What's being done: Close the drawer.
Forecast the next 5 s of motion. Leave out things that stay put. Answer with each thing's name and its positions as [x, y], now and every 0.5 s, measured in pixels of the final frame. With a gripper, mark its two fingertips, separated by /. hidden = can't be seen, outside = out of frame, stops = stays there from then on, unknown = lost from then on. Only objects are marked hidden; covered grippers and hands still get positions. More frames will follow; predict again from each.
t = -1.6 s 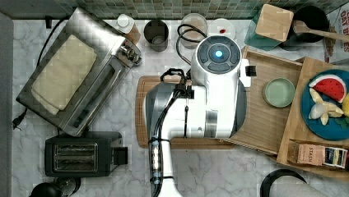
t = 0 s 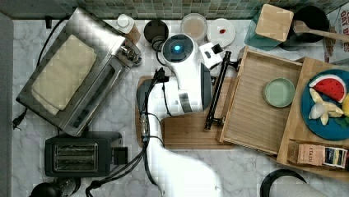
wooden drawer with black handle: [260, 102] [260, 102] [260, 102] [260, 102] [261, 102] [267, 104] [276, 106] [295, 111] [313, 116] stops
small green bowl: [279, 93] [279, 93] [279, 93] [279, 93] [280, 93] [286, 94] [294, 97] hidden hidden hidden hidden
gripper: [202, 83]/[198, 82] [198, 82]/[194, 81] [202, 80]/[198, 79] [202, 79]/[198, 78] [215, 81]/[211, 80] [224, 84]/[219, 83] [234, 88]/[230, 87] [253, 93]/[249, 92] [271, 100]/[266, 98] [274, 100]/[270, 99] [274, 100]/[270, 99]

